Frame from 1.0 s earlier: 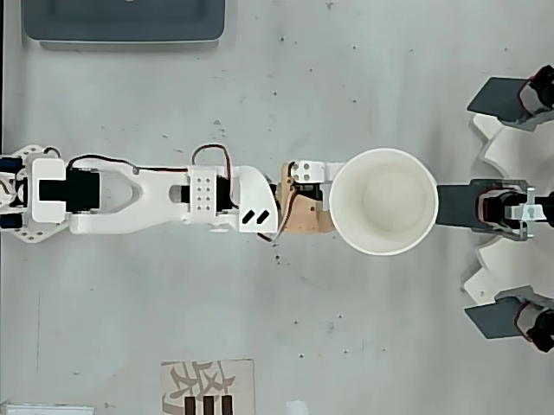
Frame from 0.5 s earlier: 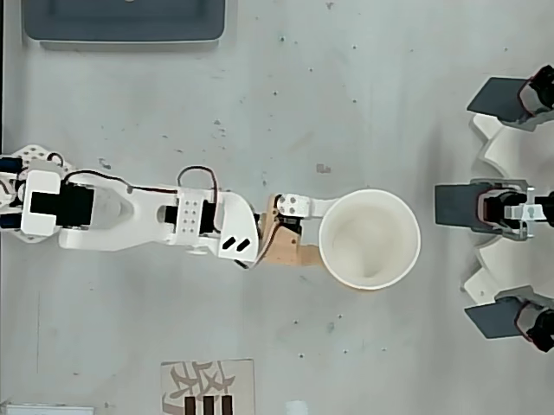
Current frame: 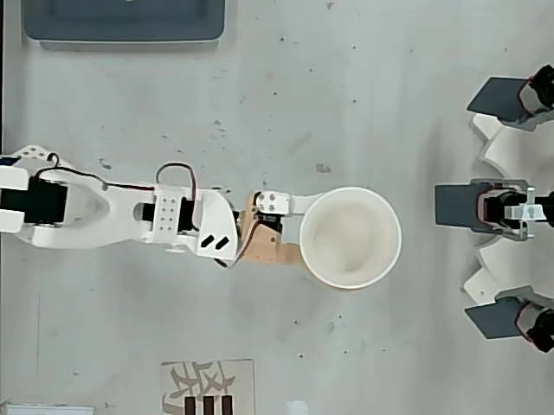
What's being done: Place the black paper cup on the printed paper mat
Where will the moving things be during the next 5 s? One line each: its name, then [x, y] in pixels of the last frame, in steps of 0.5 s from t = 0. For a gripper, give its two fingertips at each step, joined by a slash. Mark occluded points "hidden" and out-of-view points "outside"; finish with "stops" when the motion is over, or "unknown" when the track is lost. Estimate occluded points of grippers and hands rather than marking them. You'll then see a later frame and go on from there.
black paper cup with white interior: [350, 238] [311, 234] [277, 271] [243, 307] [205, 353] [183, 397] [190, 412] [199, 413] [206, 412] stops
gripper: [352, 244]/[353, 236] [316, 240]/[317, 231] [278, 235]/[279, 227] [255, 283]/[257, 277] [213, 355]/[216, 350] [182, 413]/[186, 412] outside outside outside outside outside/[197, 402]

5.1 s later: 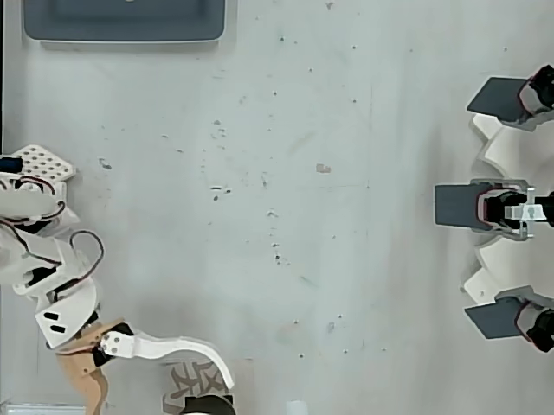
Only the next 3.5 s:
gripper: outside/[191, 399] [158, 391]/[190, 362] [226, 295]/[235, 272] [265, 218]/[266, 195] [323, 182]/[322, 163] [368, 180]/[367, 164] [382, 211]/[383, 198] [385, 211]/[385, 207]

